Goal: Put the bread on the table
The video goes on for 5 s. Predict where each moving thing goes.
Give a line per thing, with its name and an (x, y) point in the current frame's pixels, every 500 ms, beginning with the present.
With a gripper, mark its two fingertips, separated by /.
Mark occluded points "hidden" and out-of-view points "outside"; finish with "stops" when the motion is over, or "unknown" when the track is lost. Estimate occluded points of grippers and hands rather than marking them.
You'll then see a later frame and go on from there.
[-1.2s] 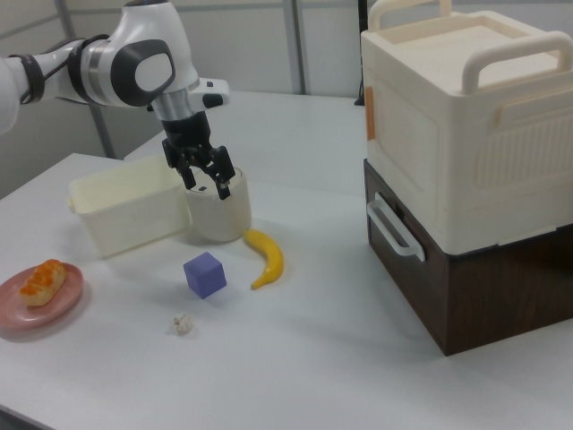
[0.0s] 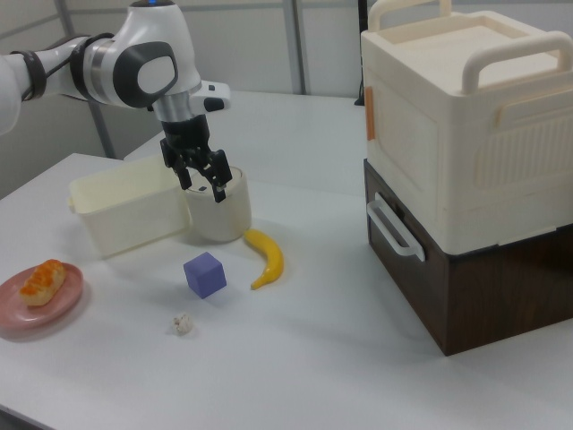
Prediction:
bread roll with orange topping: (43, 282) (43, 282) (43, 282) (43, 282) (43, 282) (43, 283) (42, 283) (44, 282) (74, 257) (119, 268) (148, 277)
black robot gripper: (186, 188)/(220, 200) (186, 191)/(220, 204) (183, 194)/(218, 206) (138, 207)/(176, 216) (76, 226)/(117, 231) (49, 244)/(87, 247) (37, 262)/(71, 265) (30, 276)/(59, 278) (64, 250)/(90, 255) (101, 255)/(132, 257) (133, 245)/(169, 246)

